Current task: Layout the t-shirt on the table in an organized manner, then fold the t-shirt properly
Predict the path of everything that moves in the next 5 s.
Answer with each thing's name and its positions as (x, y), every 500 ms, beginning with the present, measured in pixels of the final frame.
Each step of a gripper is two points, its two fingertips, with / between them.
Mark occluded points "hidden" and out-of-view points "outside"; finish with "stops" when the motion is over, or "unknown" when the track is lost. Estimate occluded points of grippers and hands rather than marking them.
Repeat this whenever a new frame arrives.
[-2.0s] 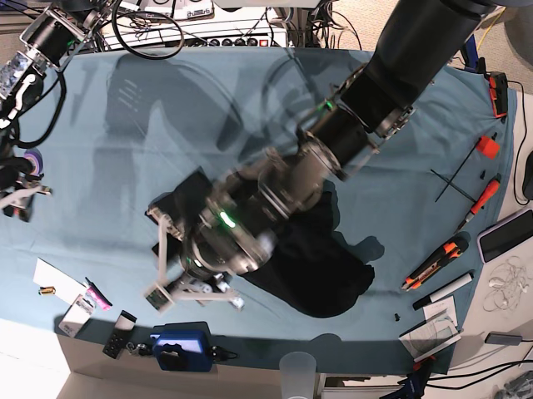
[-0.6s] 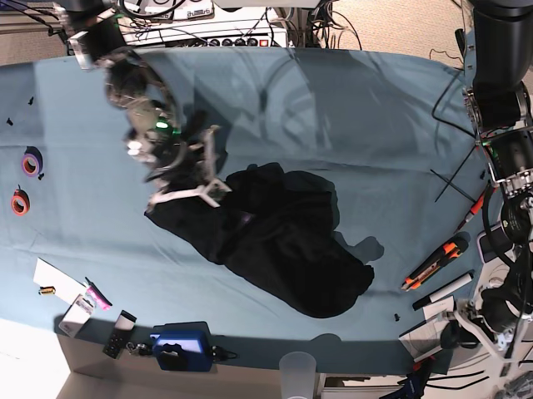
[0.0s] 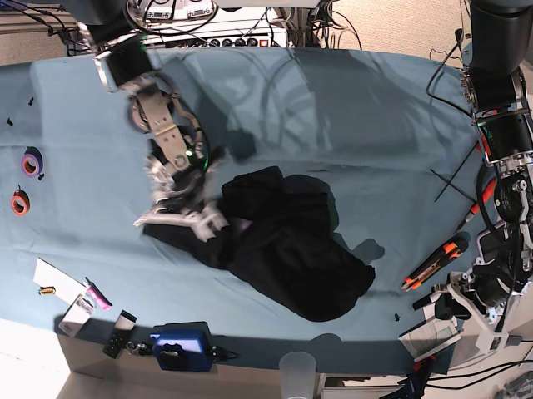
black t-shirt: (270, 245) (262, 247) (260, 249) stops
robot's left gripper: (447, 320)/(430, 320) (439, 311)/(423, 311) (397, 284)/(381, 283) (403, 285)/(387, 283) (527, 304)/(512, 305) outside/(530, 306) stops
robot's right gripper: (171, 204)/(170, 204) (114, 265)/(113, 265) (32, 256)/(32, 256) (47, 243)/(47, 243) (99, 241)/(84, 246) (119, 222)/(106, 229) (135, 231)/(124, 241) (125, 227)/(121, 230) (79, 269)/(78, 269) (88, 253)/(87, 253) (45, 273)/(45, 273)

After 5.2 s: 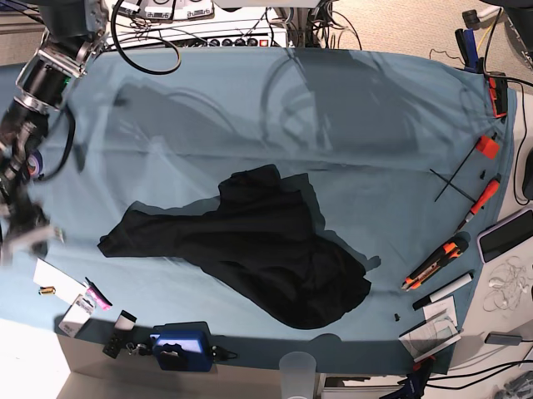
black t-shirt: (257, 249) (257, 249) (257, 249) (257, 249) (255, 249) (251, 249) (173, 243) (145, 237) stops
robot's left gripper: outside/(529, 303) outside/(529, 304) outside/(529, 305) outside/(519, 300) outside/(519, 301) outside/(519, 301) (478, 270)/(465, 267) (332, 244)/(318, 230) (244, 235)/(226, 218) (215, 221)/(197, 206) (196, 221)/(177, 207)
robot's right gripper: (36, 256)/(36, 255) (46, 235)/(45, 235) (65, 241)/(51, 235) (114, 229)/(103, 221) (131, 240)/(121, 231) (109, 245)/(107, 244) (5, 252)/(4, 250) outside outside stops

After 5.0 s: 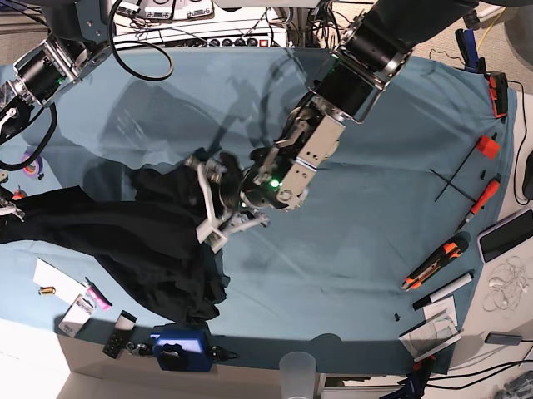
black t-shirt: (142, 235) (139, 253) (157, 265) (171, 252) (173, 236) (175, 232) (175, 232) (175, 232) (175, 232) (173, 236) (172, 244)
robot's left gripper: (196, 221)/(177, 207) (234, 258)/(232, 258) (279, 339)/(277, 339) (321, 336)/(315, 334) (303, 308)/(288, 302) (186, 192)/(175, 168) (180, 203)/(166, 176) (198, 186)/(180, 163) (194, 178)/(177, 156) (226, 195)/(225, 193) (284, 278)/(282, 277)
robot's right gripper: outside outside (34, 255)/(32, 254) (23, 264)/(21, 263) outside (7, 249)/(5, 248) (5, 245)/(3, 244) (5, 245)/(3, 244) (5, 245)/(3, 244) (5, 245)/(3, 244) (16, 266)/(14, 265)

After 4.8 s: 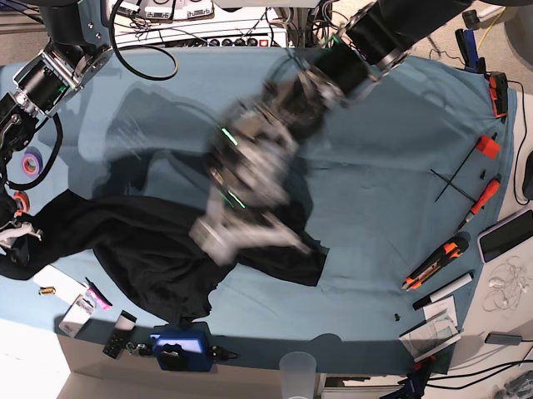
black t-shirt: (171, 241) (174, 249) (177, 254) (177, 254) (177, 254) (176, 257) (167, 266) (171, 303) (193, 323) (199, 326) (199, 321)
robot's left gripper: (239, 247)/(237, 246) (344, 286)/(342, 286) (384, 290)/(383, 290) (294, 244)/(277, 222) (302, 239)/(289, 219) (306, 253)/(298, 241) (318, 289)/(316, 287) (370, 359)/(368, 358) (381, 355)/(378, 354) (393, 341)/(391, 340) outside
robot's right gripper: (17, 260)/(15, 259) (23, 280)/(21, 280) (51, 265)/(50, 265) (55, 264)/(54, 264) (55, 263)/(54, 263) (55, 263)/(54, 263) (53, 267)/(52, 267) (31, 313)/(29, 313) (60, 377)/(58, 377) (55, 386)/(52, 386) outside

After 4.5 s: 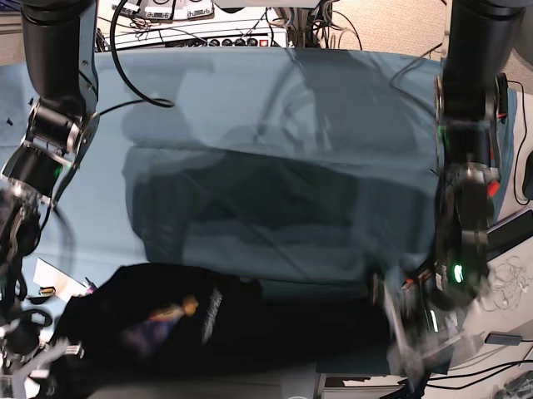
black t-shirt: (200, 327) (199, 321) (198, 314) (194, 287) (190, 261) (188, 237) (190, 222) (192, 207) (192, 199) stops
robot's left gripper: (396, 352)/(393, 351) outside (368, 381)/(353, 372) (300, 317)/(286, 307) (241, 296)/(229, 280) (214, 275)/(207, 257) (156, 251)/(149, 233) (176, 194)/(166, 179) (178, 182)/(167, 168) (183, 197)/(169, 186) (178, 175)/(165, 166)
robot's right gripper: (54, 390)/(51, 390) outside (51, 397)/(49, 396) (91, 298)/(88, 299) (82, 185)/(80, 185) (71, 105)/(70, 105) (99, 62)/(98, 62) (160, 47)/(158, 48) (175, 31)/(173, 32) (160, 28)/(158, 30) (160, 28)/(158, 30)

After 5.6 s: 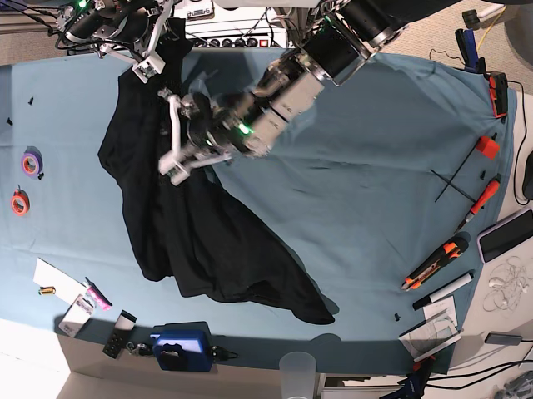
black t-shirt: (188, 196) (189, 197) (193, 194) (201, 184) (209, 175) (211, 173) (211, 176) (215, 178) (220, 180) (224, 182) (225, 183)
robot's left gripper: (159, 149)/(147, 137) (181, 167)/(180, 166) (218, 209)/(217, 208) (169, 199)/(157, 190) (195, 206)/(182, 196) (190, 205)/(177, 194) (191, 188)/(189, 185) (233, 239)/(232, 238) (302, 271)/(301, 271) (191, 260)/(178, 250) (211, 255)/(198, 245)
robot's right gripper: (160, 29)/(158, 30) (160, 29)/(158, 31) (160, 30)/(158, 31) (179, 22)/(177, 23) outside/(212, 1) outside/(212, 1) outside/(212, 1) (214, 4)/(213, 6) (169, 26)/(167, 28) (164, 33)/(162, 35) (164, 33)/(162, 35)

